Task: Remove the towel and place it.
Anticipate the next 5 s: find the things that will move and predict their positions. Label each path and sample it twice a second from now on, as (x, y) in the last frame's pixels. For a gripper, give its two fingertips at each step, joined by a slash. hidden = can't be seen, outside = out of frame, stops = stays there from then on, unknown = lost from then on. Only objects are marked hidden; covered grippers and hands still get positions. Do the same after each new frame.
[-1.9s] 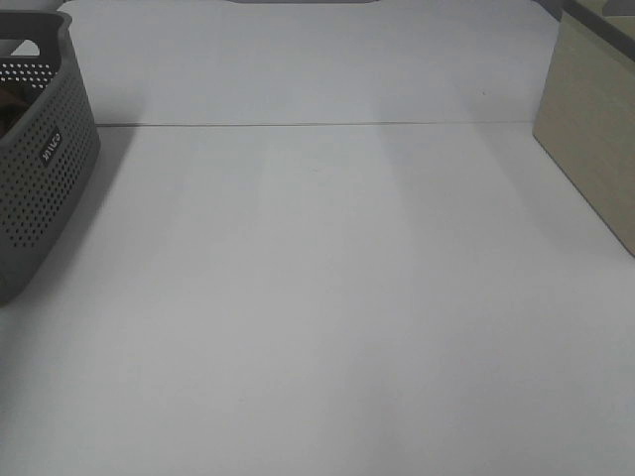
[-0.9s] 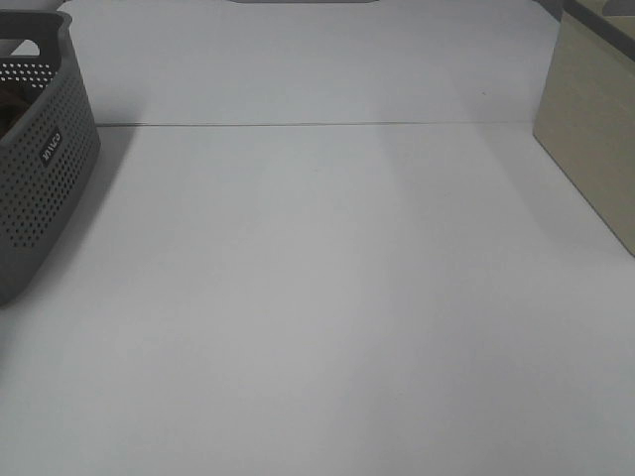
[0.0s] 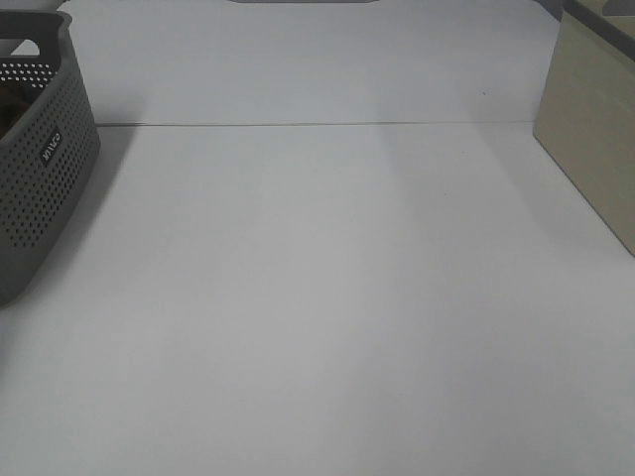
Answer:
brown towel: (10, 107) (10, 107) (11, 104) (23, 68) (155, 81) (161, 94) (174, 99) (187, 102) (188, 96) (189, 91) (185, 85)
right gripper: outside outside outside outside (548, 188)/(621, 124) (394, 151)/(428, 82) (345, 139)/(364, 74) (305, 129)/(311, 70) (300, 126)/(305, 86) (295, 124)/(300, 101) (291, 122)/(296, 112)

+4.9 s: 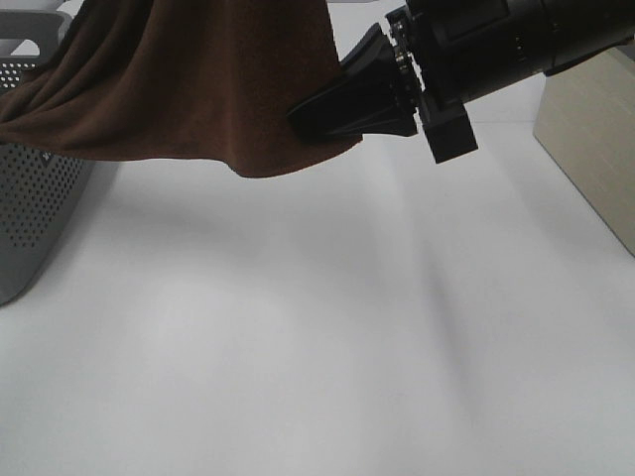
brown towel: (190, 87) (171, 78) (151, 69) (319, 96) (350, 85) (288, 86) (307, 80) (323, 75) (324, 76) (326, 77) (332, 81)

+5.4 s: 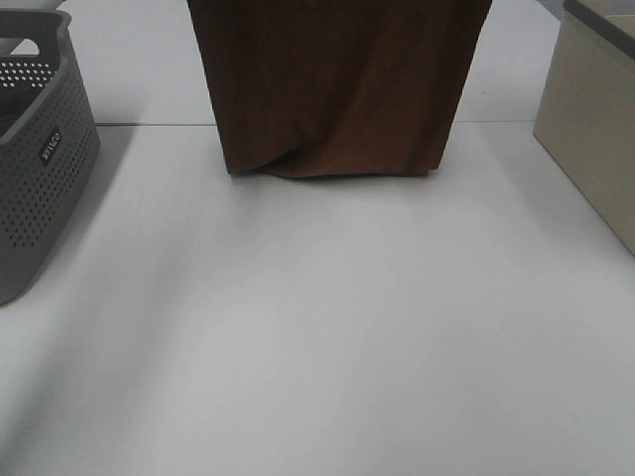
brown towel: (337, 84) (352, 89) (330, 110) (340, 203) (340, 258) (338, 300) (335, 342) stops
left gripper: outside outside (79, 22)/(89, 16) (68, 188)/(78, 179) outside outside outside outside outside outside outside

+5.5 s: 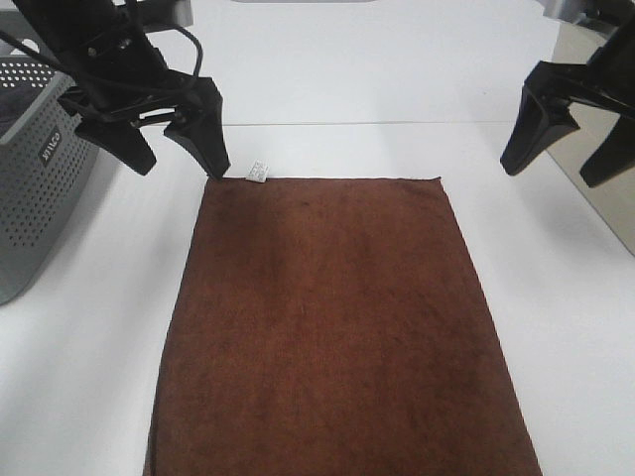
brown towel: (335, 344) (335, 344) (335, 344) (335, 344) (335, 344) (335, 344) (335, 343) (334, 334) (330, 322) (327, 310) (324, 304)
left gripper: (146, 173)/(218, 178) (151, 168)/(221, 168) (170, 178)/(236, 175) (182, 187)/(244, 180) (191, 191)/(251, 183) (221, 197)/(273, 191) (234, 201)/(245, 199) (232, 186)/(237, 184) (243, 150)/(248, 146) (259, 109)/(263, 104) (269, 88)/(272, 82)
right gripper: (508, 173)/(587, 184) (472, 135)/(545, 144) (443, 152)/(508, 165) (431, 174)/(490, 186) (419, 182)/(476, 193) (396, 185)/(447, 191) (423, 194)/(434, 195) (423, 174)/(428, 173) (411, 133)/(416, 135) (399, 89)/(403, 94) (389, 68)/(393, 74)

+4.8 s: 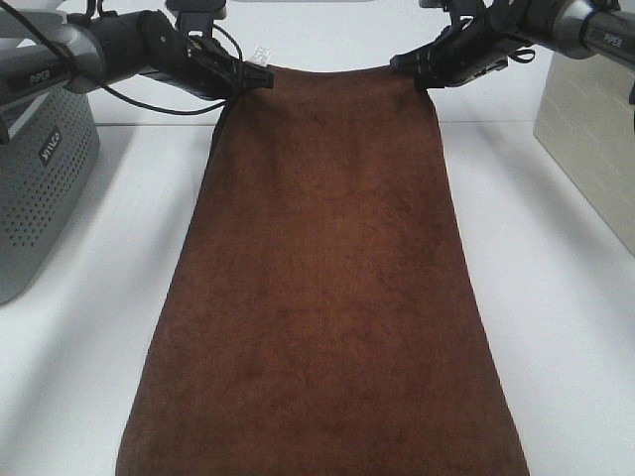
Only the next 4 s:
brown towel: (324, 302) (324, 306) (323, 310) (322, 314) stops
left gripper: (268, 84)/(272, 78) (270, 93)/(273, 88) (271, 109)/(274, 104) (264, 118)/(274, 109) (253, 121)/(272, 107) (239, 114)/(259, 116) (126, 30)/(196, 41) outside outside
right gripper: (391, 62)/(395, 69) (387, 75)/(391, 82) (385, 89)/(388, 96) (384, 96)/(391, 108) (385, 100)/(402, 117) (391, 110)/(446, 109) (455, 3)/(531, 4) outside outside

